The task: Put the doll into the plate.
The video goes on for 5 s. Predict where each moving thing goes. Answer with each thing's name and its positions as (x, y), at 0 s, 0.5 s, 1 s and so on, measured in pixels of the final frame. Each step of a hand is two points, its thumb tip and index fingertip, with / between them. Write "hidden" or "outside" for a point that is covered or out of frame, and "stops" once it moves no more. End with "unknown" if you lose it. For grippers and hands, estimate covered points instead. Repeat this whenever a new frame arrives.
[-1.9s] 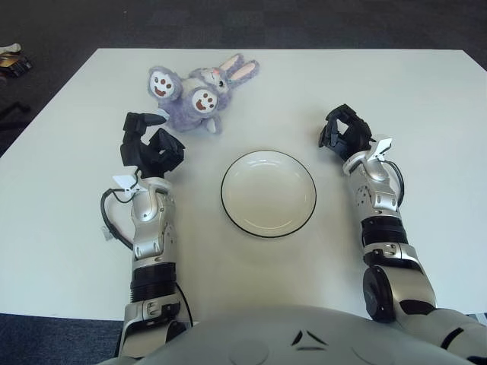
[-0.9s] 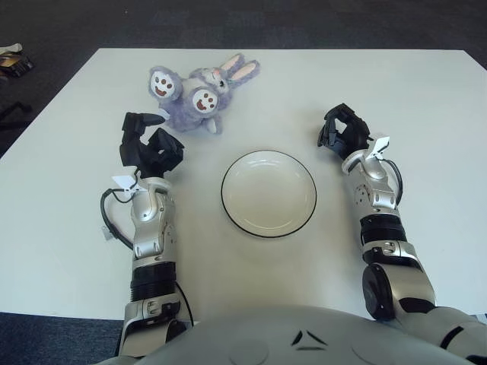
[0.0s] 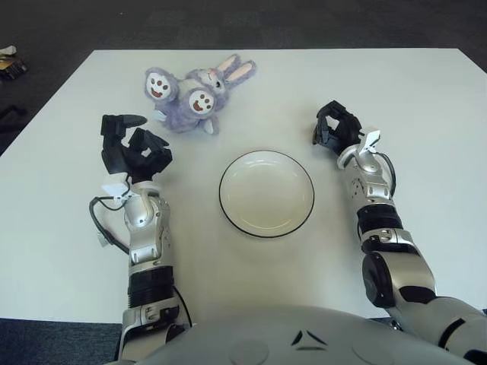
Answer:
left robot hand: (132, 139)/(146, 120) (132, 139)/(139, 120) (132, 138)/(132, 121) (135, 138)/(124, 119) (150, 141)/(109, 109) (165, 145)/(95, 100) (175, 147)/(96, 93) (181, 143)/(107, 85) (186, 134)/(119, 74) (191, 125)/(131, 63) (201, 114)/(146, 48)
right robot hand: (321, 118)/(317, 116) (317, 117)/(313, 115) (313, 116)/(309, 113) (310, 115)/(306, 112) (309, 114)/(305, 112) stops

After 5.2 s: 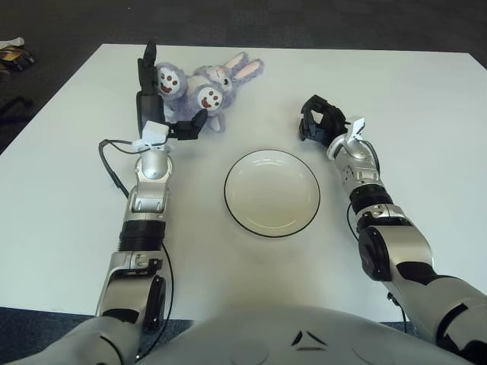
purple plush bunny: (204, 93) (207, 91) (207, 88) (207, 89) (207, 89) (208, 90) (208, 91) (210, 95) (215, 101) (222, 106) (229, 110)
left robot hand: (205, 109)/(151, 42) (213, 104)/(174, 38) (211, 99)/(183, 41) (207, 96)/(185, 50) (203, 94)/(186, 59) (199, 91)/(188, 68) (202, 93)/(191, 70) (204, 97)/(195, 74) (208, 104)/(201, 79) (212, 109)/(207, 82) (215, 114)/(213, 84)

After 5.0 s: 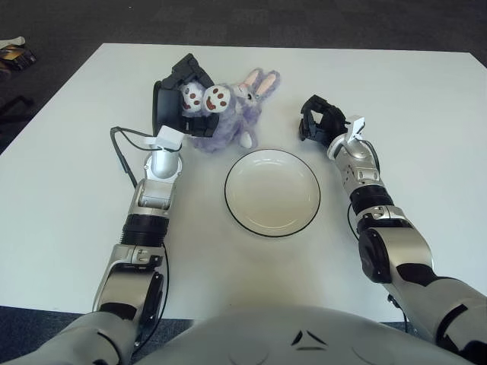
purple plush bunny: (229, 110) (231, 110) (232, 109) (233, 109) (232, 109) (232, 109) (235, 110) (238, 112) (240, 113) (241, 115) (243, 116)
left robot hand: (215, 114)/(213, 84) (215, 116)/(215, 88) (215, 116)/(214, 88) (217, 116)/(215, 89) (215, 116)/(214, 88) (213, 116)/(212, 87) (216, 116)/(215, 88) (218, 118)/(218, 89) (220, 120)/(220, 90) (222, 121)/(222, 91) (224, 122)/(224, 92)
right robot hand: (306, 113)/(302, 111) (306, 113)/(302, 111) (301, 84)/(299, 81) (282, 107)/(278, 78) (281, 108)/(273, 69) (281, 109)/(269, 60) (273, 108)/(247, 57) (268, 120)/(234, 74) (263, 127)/(226, 80) (258, 133)/(221, 87) (256, 135)/(222, 88)

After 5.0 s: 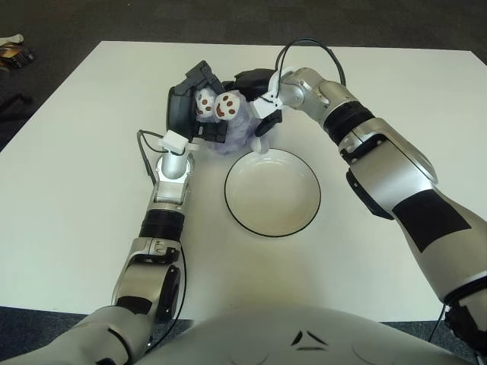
purple plush bunny: (243, 116) (246, 116) (248, 116) (250, 117) (251, 118) (252, 119) (253, 119) (253, 118) (253, 116) (253, 111) (256, 103)
left robot hand: (224, 122)/(224, 92) (225, 120)/(226, 91) (226, 119)/(227, 89) (225, 117)/(225, 87) (224, 117)/(224, 88) (223, 116)/(222, 88) (224, 116)/(222, 87) (223, 114)/(221, 86) (222, 112)/(220, 83) (220, 107)/(217, 78) (212, 98)/(209, 71)
right robot hand: (256, 135)/(222, 88) (253, 138)/(226, 90) (251, 142)/(229, 92) (249, 145)/(232, 95) (247, 148)/(234, 99) (245, 149)/(236, 101) (243, 147)/(236, 101) (245, 143)/(236, 99) (248, 139)/(236, 96) (253, 133)/(237, 88) (260, 126)/(242, 80)

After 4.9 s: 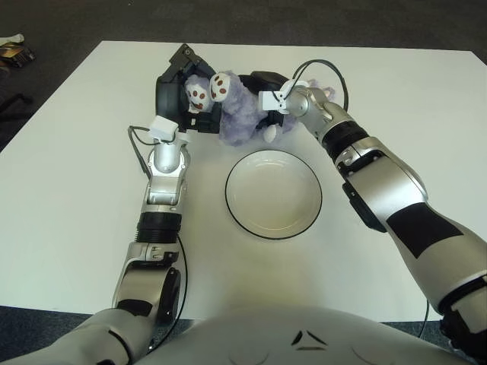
purple plush bunny: (253, 107) (268, 88) (275, 77) (285, 73) (293, 76) (302, 85) (307, 89) (312, 92) (316, 97) (316, 100) (313, 106)
left robot hand: (218, 103)/(215, 74) (188, 77)/(186, 61) (183, 56)/(186, 45) (179, 50)/(184, 36) (186, 48)/(195, 37) (194, 55)/(205, 48) (196, 55)/(209, 48) (200, 54)/(212, 46) (207, 50)/(216, 40) (213, 56)/(221, 49) (217, 60)/(224, 54)
right robot hand: (257, 128)/(237, 82) (271, 118)/(262, 72) (277, 107)/(268, 60) (288, 105)/(281, 58) (298, 112)/(295, 61) (308, 120)/(305, 68) (312, 129)/(311, 76) (316, 134)/(315, 82) (320, 140)/(317, 87) (319, 143)/(316, 90) (316, 148)/(313, 96)

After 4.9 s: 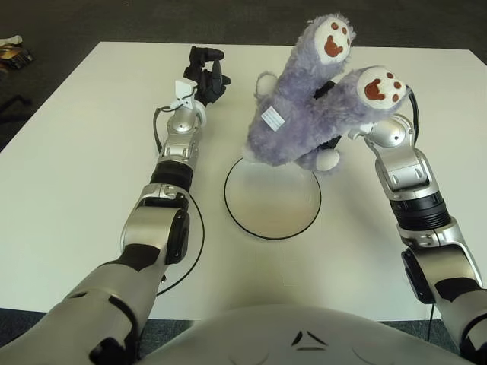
purple plush bunny: (314, 104) (312, 111) (311, 118) (310, 122) (309, 125) (304, 130) (300, 135) (287, 140) (271, 168) (272, 190) (272, 189)
right robot hand: (317, 147)/(314, 95) (315, 151)/(309, 101) (316, 156)/(307, 109) (315, 160)/(306, 113) (314, 163)/(305, 116) (312, 167)/(302, 120) (307, 173)/(298, 123) (298, 180)/(283, 119) (294, 178)/(262, 127) (294, 177)/(253, 132) (297, 178)/(255, 133)

